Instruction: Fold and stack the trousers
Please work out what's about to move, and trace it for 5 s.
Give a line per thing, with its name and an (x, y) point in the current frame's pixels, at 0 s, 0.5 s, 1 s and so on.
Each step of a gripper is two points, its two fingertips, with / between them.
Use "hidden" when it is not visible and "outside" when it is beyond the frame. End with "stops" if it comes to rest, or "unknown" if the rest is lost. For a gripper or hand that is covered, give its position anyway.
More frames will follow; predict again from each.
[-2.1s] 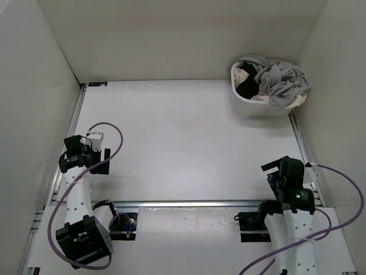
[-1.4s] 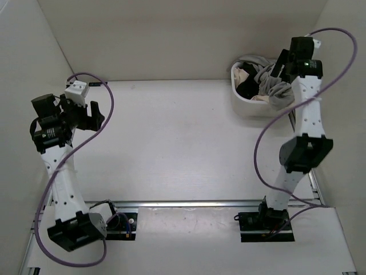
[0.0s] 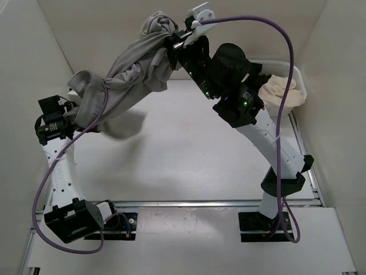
grey trousers: (126, 77) (169, 124) (191, 132) (193, 132) (187, 128) (180, 130) (185, 144) (192, 146) (190, 146) (195, 143) (201, 138)
robot's left gripper: (92, 120)/(106, 122) (88, 118)/(104, 122) (111, 147)/(120, 152) (131, 161)/(139, 168) (130, 160)/(130, 160) (81, 112)/(81, 112) (91, 110)/(91, 110) (96, 118)/(96, 118) (92, 118)/(102, 121) (140, 137)/(148, 150) (158, 140)/(158, 141)
robot's right gripper: (163, 34)/(163, 34) (214, 85)/(229, 88) (198, 127)/(216, 126) (201, 141)/(218, 139) (196, 127)/(196, 127) (213, 93)/(213, 93) (253, 138)/(265, 150) (248, 165)/(263, 176) (245, 170)/(249, 172) (238, 127)/(238, 127) (248, 125)/(248, 125)

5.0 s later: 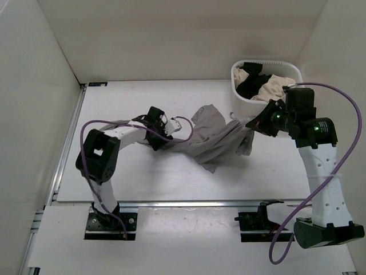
grey trousers: (201, 138) (193, 135) (182, 123) (199, 121) (192, 120) (192, 120) (187, 118) (172, 109) (181, 134) (178, 143) (177, 142)
robot's left gripper: (155, 139)/(160, 148) (129, 130)/(129, 130) (141, 68)/(143, 69) (158, 119)/(167, 129) (195, 146)/(201, 159) (206, 143)/(212, 153) (174, 124)/(174, 125) (132, 78)/(133, 79) (150, 130)/(155, 140) (115, 127)/(122, 133) (109, 116)/(119, 120)
robot's right gripper: (248, 124)/(248, 124) (231, 118)/(231, 118) (232, 118)/(232, 118) (255, 115)/(255, 115) (255, 114)/(255, 114) (257, 119)/(257, 119) (256, 124)/(256, 124) (242, 107)/(242, 107) (248, 124)/(248, 124) (257, 138)/(257, 138) (255, 141)/(255, 141)

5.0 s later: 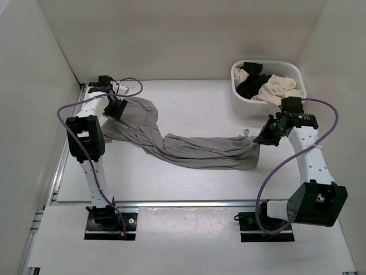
grey trousers: (177, 142) (178, 141) (180, 131) (179, 132) (175, 145) (173, 149) (172, 150) (172, 150) (166, 134) (182, 135) (173, 151)
robot's left gripper: (108, 116)/(118, 120) (110, 122)/(110, 122) (84, 100)/(84, 100) (42, 133)/(42, 133) (69, 179)/(69, 179) (58, 187)/(71, 188) (63, 171)/(75, 172) (68, 175)/(69, 175) (58, 128)/(58, 128) (68, 150)/(68, 150) (45, 171)/(45, 171)
robot's right gripper: (255, 141)/(255, 141) (256, 142)/(256, 142) (270, 117)/(270, 117) (279, 132)/(279, 132) (277, 143)/(277, 143) (276, 144)/(276, 144) (277, 144)/(277, 144) (277, 145)/(277, 145) (283, 121)/(283, 121) (280, 147)/(280, 147) (283, 159)/(283, 159)

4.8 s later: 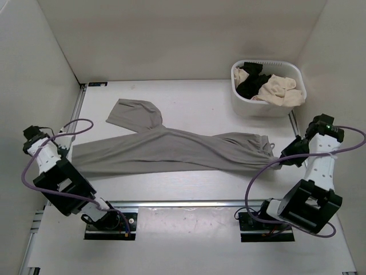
grey trousers: (172, 147) (174, 154) (174, 163) (174, 150) (178, 124) (189, 141) (187, 161) (186, 165) (186, 165) (186, 165) (183, 163)
robot's left gripper: (59, 171)/(59, 171) (40, 164)/(40, 164) (45, 191)/(45, 191) (63, 171)/(63, 171) (58, 98)/(58, 98) (68, 153)/(68, 153) (62, 185)/(62, 185) (63, 189)/(69, 191) (110, 129)/(118, 136) (125, 135)/(132, 141) (130, 143)/(130, 143)
robot's right gripper: (278, 163)/(278, 163) (289, 150)/(289, 150) (284, 184)/(284, 184) (292, 137)/(292, 137) (313, 97)/(313, 97) (303, 148)/(303, 148) (300, 174)/(300, 174) (295, 176)/(304, 191) (286, 149)/(298, 162) (279, 142)/(292, 151) (284, 150)/(284, 150)

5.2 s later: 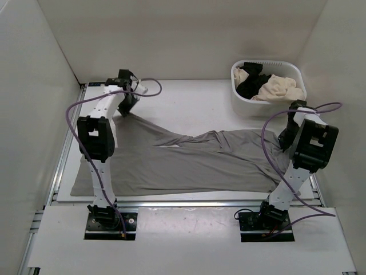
grey trousers: (182, 163) (183, 164) (183, 164) (183, 164) (183, 164) (183, 164) (183, 164) (182, 164) (181, 161) (181, 154) (180, 147)
robot's left gripper: (124, 116)/(124, 116) (112, 122)/(112, 122) (108, 119)/(108, 119) (110, 100)/(115, 103) (101, 98)/(104, 100) (101, 119)/(109, 122) (115, 124)/(115, 124) (103, 128)/(103, 128) (92, 114)/(92, 114) (78, 102)/(78, 102) (66, 92)/(66, 92)
robot's right gripper: (284, 151)/(284, 151) (281, 157)/(281, 157) (280, 159)/(280, 159) (280, 157)/(280, 157) (279, 156)/(279, 156) (276, 160)/(276, 160) (276, 150)/(289, 158) (273, 148)/(283, 155) (279, 149)/(279, 149) (296, 129)/(296, 129) (294, 122)/(294, 122)

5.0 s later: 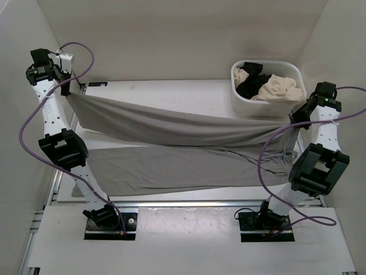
grey trousers: (180, 147) (172, 158) (174, 163) (174, 162) (177, 164) (176, 167) (176, 168) (176, 170) (175, 170) (172, 167) (169, 165)
robot's left gripper: (67, 94)/(67, 94) (50, 132)/(50, 132) (70, 186)/(70, 186) (63, 176)/(63, 176) (79, 211)/(79, 211) (71, 209)/(73, 209) (68, 207)/(71, 207) (72, 183)/(80, 182) (93, 174)/(96, 174) (99, 149)/(99, 149) (103, 155)/(104, 155)
robot's right gripper: (293, 124)/(293, 124) (288, 135)/(288, 135) (279, 145)/(279, 145) (286, 125)/(286, 125) (287, 151)/(287, 151) (280, 157)/(289, 166) (276, 162)/(280, 166) (287, 168)/(288, 168) (288, 169)/(289, 170) (295, 154)/(296, 155) (224, 138)/(225, 138)

